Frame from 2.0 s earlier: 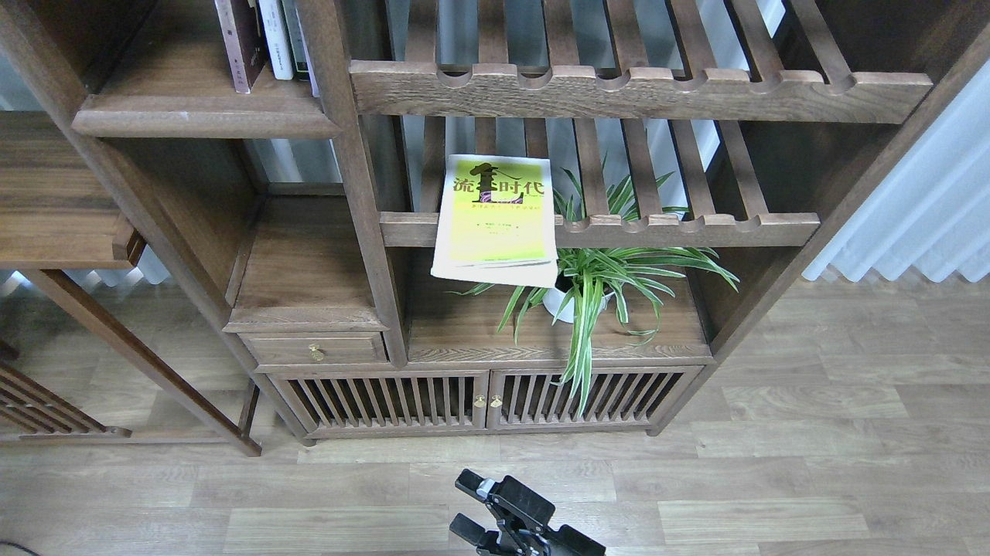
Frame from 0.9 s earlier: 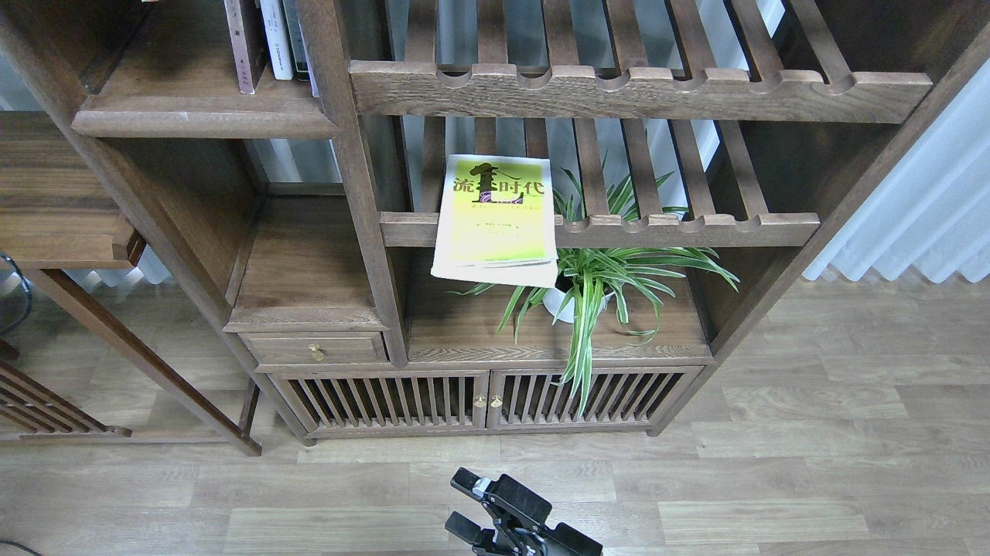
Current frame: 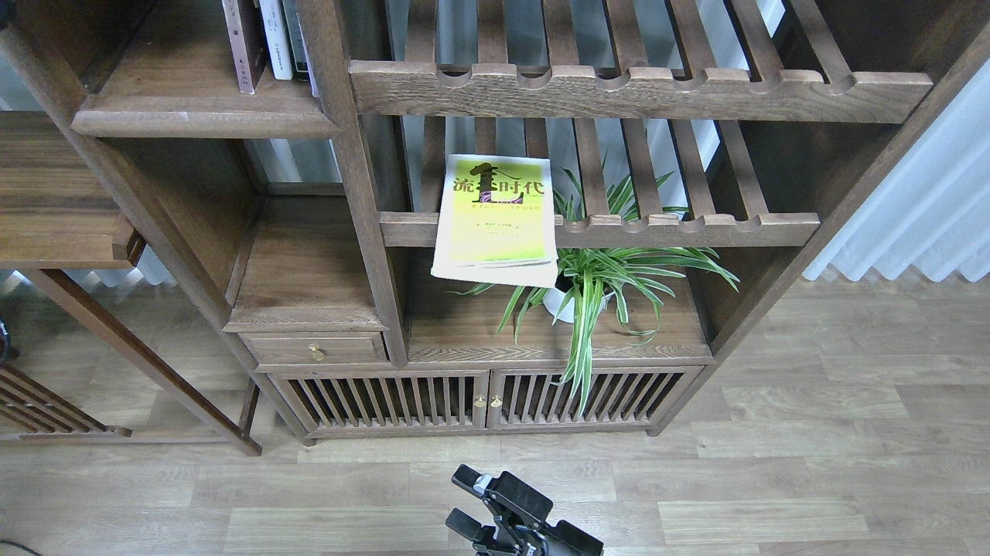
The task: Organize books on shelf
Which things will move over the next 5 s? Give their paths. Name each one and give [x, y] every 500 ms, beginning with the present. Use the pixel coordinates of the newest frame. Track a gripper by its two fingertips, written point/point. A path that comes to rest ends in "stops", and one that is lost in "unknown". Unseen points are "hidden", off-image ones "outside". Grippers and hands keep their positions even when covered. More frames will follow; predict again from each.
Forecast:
red book: hidden hidden [186, 11] [207, 29] [224, 43] stops
left gripper: outside outside outside outside outside outside outside [92, 119]/[42, 122] [159, 306]/[145, 330] [139, 429]/[134, 475] [131, 460]/[126, 509]
right gripper: [456, 473]/[450, 517] [458, 469]/[451, 515] [460, 466]/[452, 513] [461, 466]/[453, 512] [464, 462]/[456, 506] [476, 441]/[467, 484] [485, 425]/[476, 468] [494, 408]/[487, 451] [447, 392]/[455, 430] [436, 374]/[449, 406] [446, 324]/[455, 358]

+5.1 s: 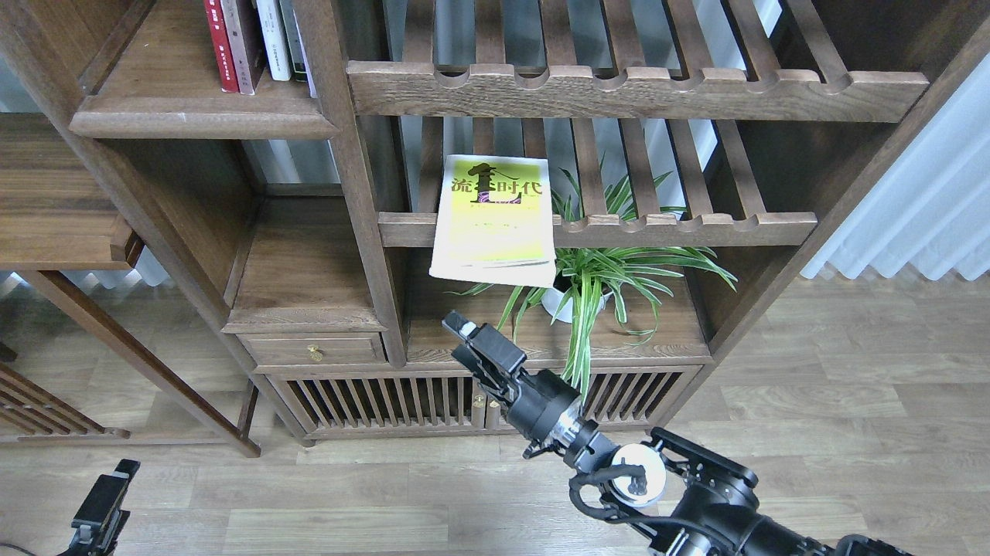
yellow-green book: [495, 219] [495, 219] [495, 219] [495, 219] [493, 216] [478, 217] [430, 316] [414, 405] [408, 475] [391, 493] [381, 498]
left gripper: [130, 462]/[125, 511] [118, 450]/[113, 498] [119, 443]/[114, 493] [119, 443]/[114, 493] [117, 439]/[113, 488] [115, 440]/[112, 489] [150, 436]/[152, 483] [181, 432]/[189, 480] [188, 435]/[186, 484] [253, 456]/[242, 502] [305, 481]/[294, 523]
right gripper: [447, 318]/[456, 352] [443, 284]/[464, 318] [469, 244]/[485, 281] [484, 233]/[498, 273] [485, 241]/[495, 263] [469, 245]/[480, 267] [428, 353]/[437, 374] [418, 443]/[428, 463] [416, 512]/[426, 530] [402, 540]/[411, 554] [393, 547]/[402, 554]

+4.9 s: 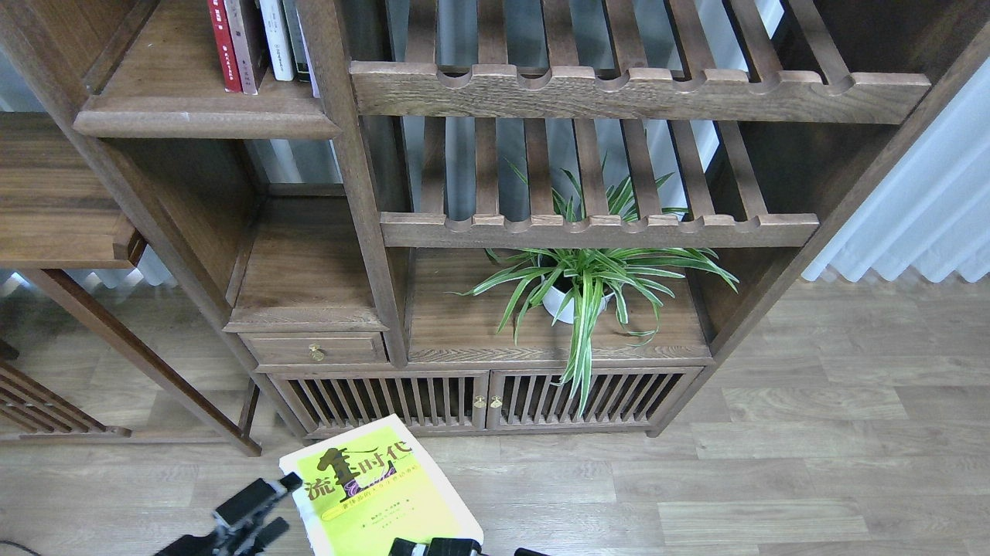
yellow-green book: [381, 497] [381, 500] [381, 505] [377, 507] [333, 506] [216, 468] [102, 383] [48, 237] [79, 104] [68, 40] [29, 10]
left gripper: [295, 479]/[285, 524] [353, 493]/[340, 520] [350, 494]/[340, 518] [342, 495]/[333, 517] [304, 498]/[295, 517] [194, 441]/[187, 458] [60, 343]/[54, 360] outside outside outside outside
right gripper: [393, 547]/[402, 554] [391, 551]/[401, 554] outside outside outside [410, 545]/[410, 554] [416, 539]/[415, 554] stops

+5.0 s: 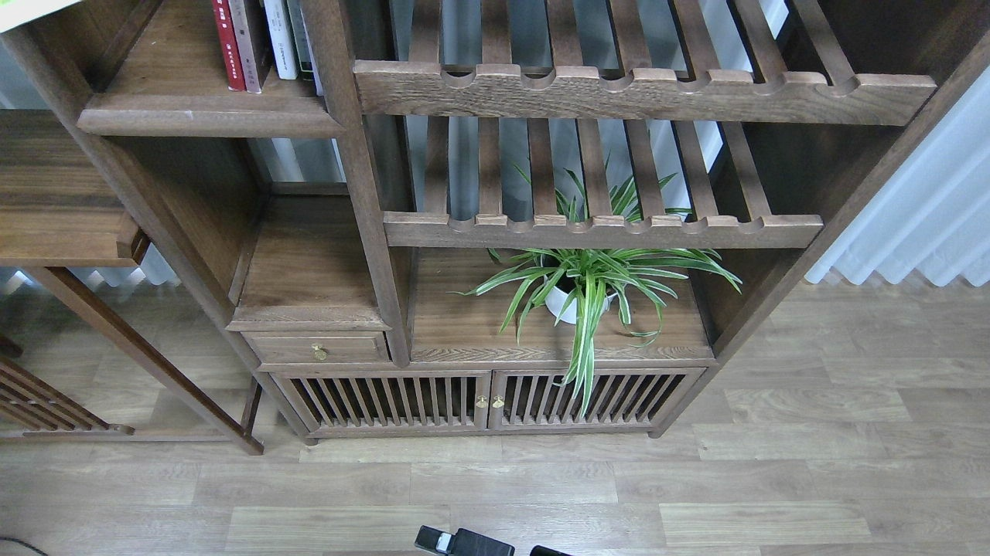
yellow-green book: [28, 9] [87, 3] hidden hidden hidden hidden [176, 2] [181, 14] [177, 24] [165, 33] [164, 40]
right gripper: [418, 536]/[418, 554] [416, 536]/[416, 554] [416, 537]/[416, 554] [416, 537]/[416, 554] [416, 537]/[416, 554] [416, 535]/[416, 554] [421, 491]/[426, 520] [430, 464]/[434, 498] [433, 440]/[433, 474] stops

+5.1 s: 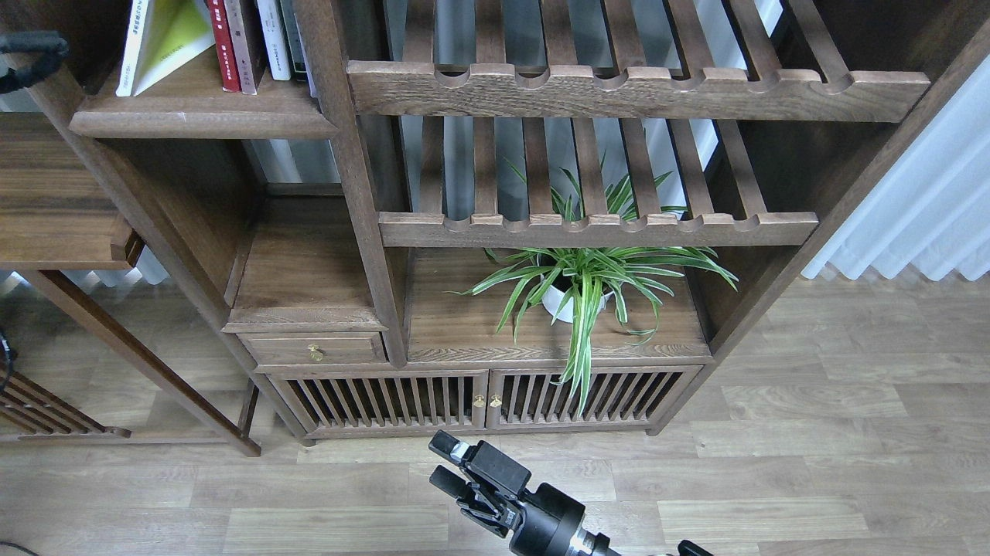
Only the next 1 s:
right gripper: [433, 442]/[435, 476] [439, 431]/[439, 466] [455, 399]/[450, 433]

